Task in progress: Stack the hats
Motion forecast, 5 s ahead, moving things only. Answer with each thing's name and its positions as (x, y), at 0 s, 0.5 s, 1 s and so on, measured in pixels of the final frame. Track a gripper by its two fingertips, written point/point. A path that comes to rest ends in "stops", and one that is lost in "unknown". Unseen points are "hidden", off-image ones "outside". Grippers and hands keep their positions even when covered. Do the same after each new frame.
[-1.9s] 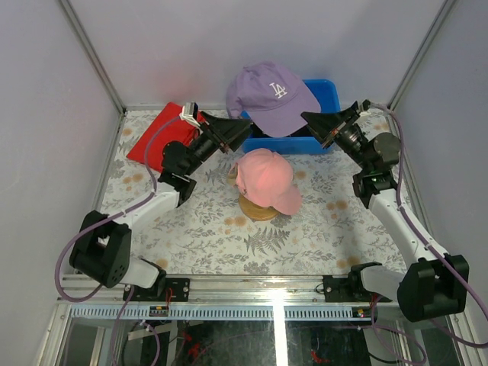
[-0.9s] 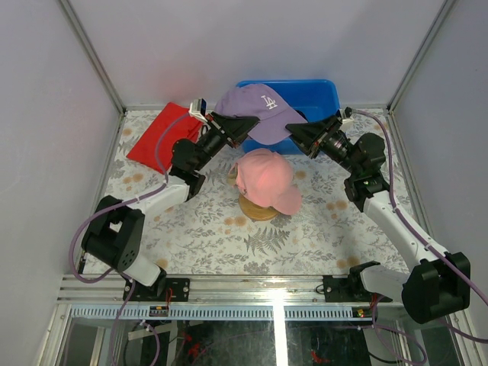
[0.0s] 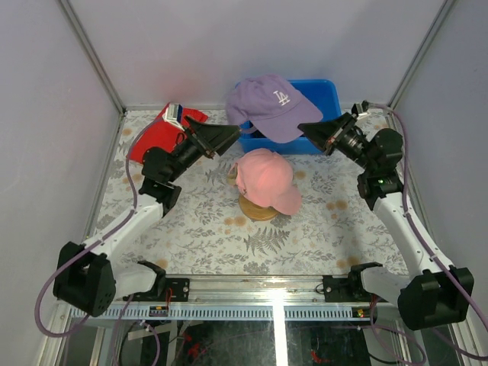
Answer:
purple LA cap: (272, 108) (274, 108) (272, 110) (273, 111) (272, 116) (266, 128) (254, 145) (257, 162) (267, 171) (270, 180) (269, 183)
robot's left gripper: (238, 130)/(236, 124) (214, 173)/(212, 157) (223, 181)/(224, 164) (230, 188)/(234, 170) (238, 178)/(239, 174) (243, 180)/(243, 180) (246, 180)/(246, 180) (246, 178)/(246, 178) (246, 179)/(246, 179) (241, 182)/(241, 182) (234, 181)/(234, 181)
robot's right gripper: (300, 126)/(300, 126) (305, 128)/(305, 128) (305, 130)/(305, 130) (306, 130)/(306, 130) (307, 132)/(307, 132) (302, 142)/(302, 142) (285, 158)/(285, 158) (293, 177)/(293, 177) (299, 191)/(299, 191) (301, 202)/(301, 202) (302, 204)/(302, 204)

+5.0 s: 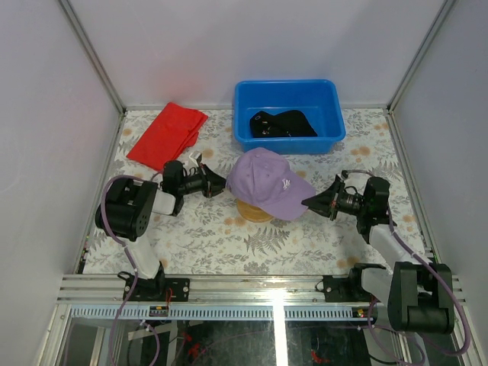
purple LA cap: (269, 183) (267, 176) (266, 169) (264, 168) (262, 168) (259, 166) (255, 167) (253, 166) stops
pink cap: hidden hidden (265, 172) (264, 172) (261, 170) (258, 169) (253, 169) (251, 169) stops
wooden hat stand: (256, 201) (254, 196) (254, 191) (254, 191) (251, 190) (248, 189) stops
robot's left gripper: (234, 181)/(234, 181) (232, 180)/(232, 180) (230, 174)/(230, 174) (228, 174)/(228, 174) (226, 175)/(226, 175) (224, 176)/(224, 176) (220, 177)/(222, 172) (217, 177)/(219, 169) (210, 172)/(212, 163) (204, 154)/(207, 145) (198, 140)/(203, 130)
robot's right gripper: (303, 203)/(303, 203) (304, 190)/(304, 190) (304, 180)/(304, 180) (303, 180)/(303, 181) (305, 181)/(307, 189) (306, 176)/(310, 191) (307, 175)/(312, 189) (307, 174)/(312, 189) (307, 174)/(312, 189) (309, 167)/(316, 180) (297, 118)/(311, 125)

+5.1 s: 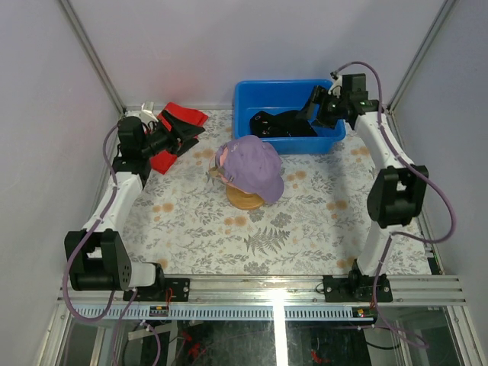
black NY cap: (283, 125) (283, 125) (294, 132) (304, 138) (304, 137) (304, 136) (304, 134) (295, 136) (298, 137) (301, 137) (298, 133)
blue plastic bin: (289, 116) (289, 116) (303, 124) (313, 130) stops
robot's right gripper: (296, 117)/(311, 123) (303, 112)/(320, 117) (325, 147)/(344, 153) (323, 137)/(342, 145) (313, 132)/(332, 140) (312, 129)/(331, 134) (312, 129)/(331, 133) (318, 137)/(318, 137) (313, 137)/(330, 146) (311, 146)/(329, 155) (298, 151)/(315, 160)

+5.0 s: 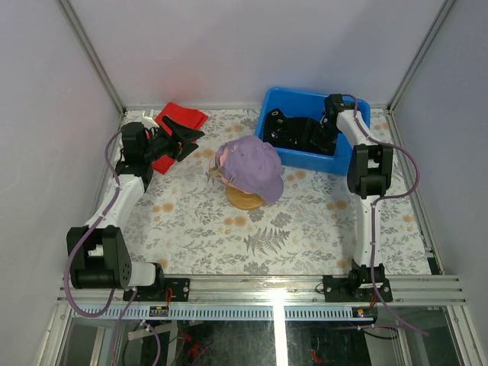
black NY cap: (297, 133) (300, 124) (309, 106) (306, 83) (289, 95) (291, 107) (288, 96) (280, 70) (274, 56) (270, 54) (267, 57)
robot's left gripper: (198, 143)/(202, 132) (198, 142)/(202, 132) (195, 101)/(196, 89) (247, 94)/(235, 71) (271, 89)/(258, 62) (275, 93)/(264, 69) (277, 90)/(277, 90) (272, 75)/(272, 75) (270, 69)/(270, 69) (267, 75)/(267, 75) (264, 76)/(264, 76)
robot's right gripper: (298, 151)/(315, 160) (319, 138)/(319, 138) (333, 108)/(333, 108) (332, 94)/(332, 94) (314, 104)/(314, 104) (316, 119)/(316, 119) (320, 120)/(322, 119) (322, 102)/(337, 99) (293, 94)/(297, 103) (298, 85)/(296, 94) (298, 81)/(297, 89)

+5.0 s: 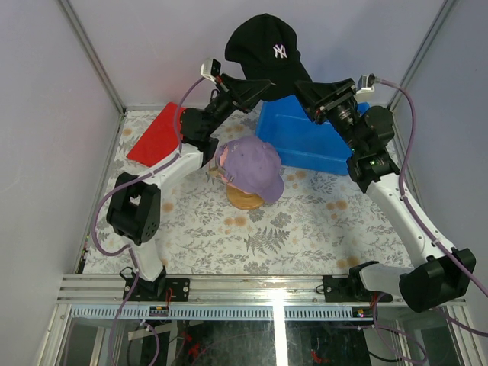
black NY cap: (268, 56) (265, 58) (267, 59) (279, 59) (287, 65) (286, 68) (287, 70) (287, 75) (284, 80) (264, 105) (257, 129)
robot's left gripper: (264, 76)/(264, 76) (262, 78)/(262, 78) (266, 78)/(266, 78) (269, 82)/(266, 79) (230, 115)/(229, 110) (215, 153)/(221, 145) (212, 162)/(219, 154) (214, 163)/(220, 157) (222, 161)/(223, 160) (225, 160)/(225, 160) (228, 152)/(228, 152)
robot's right gripper: (298, 81)/(297, 89) (296, 79)/(294, 85) (296, 78)/(294, 84) (297, 83)/(297, 83) (315, 87)/(315, 87) (313, 90)/(313, 90) (315, 94)/(315, 94) (315, 97)/(315, 97) (313, 101)/(313, 101) (301, 119)/(301, 119) (295, 136)/(295, 136)

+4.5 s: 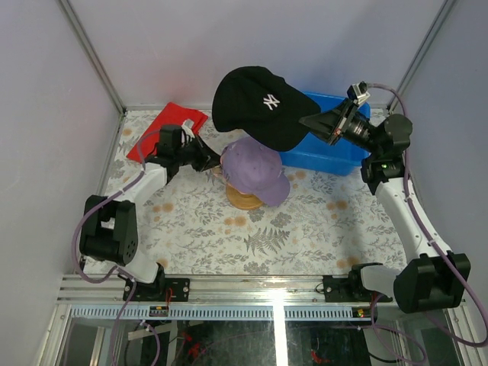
purple LA cap: (255, 170) (254, 173) (254, 176) (256, 179) (257, 182) (256, 183) (253, 179) (252, 178) (252, 178) (252, 178) hidden
black NY cap: (263, 107) (257, 131) (251, 154) (259, 164) (260, 175) (258, 180) (254, 176) stops
robot's left gripper: (225, 159)/(225, 159) (228, 152)/(228, 152) (229, 152)/(229, 152) (229, 155)/(229, 155) (229, 163)/(229, 163) (228, 169)/(228, 169) (215, 163)/(216, 162) (206, 164)/(208, 160) (208, 161)/(209, 156) (217, 164)/(218, 158) (222, 160)/(222, 160)
robot's right gripper: (300, 120)/(300, 120) (294, 137)/(294, 137) (287, 167)/(287, 167) (293, 176)/(293, 176) (292, 193)/(292, 193) (289, 200)/(289, 200) (286, 186)/(286, 186) (286, 189)/(286, 189) stops

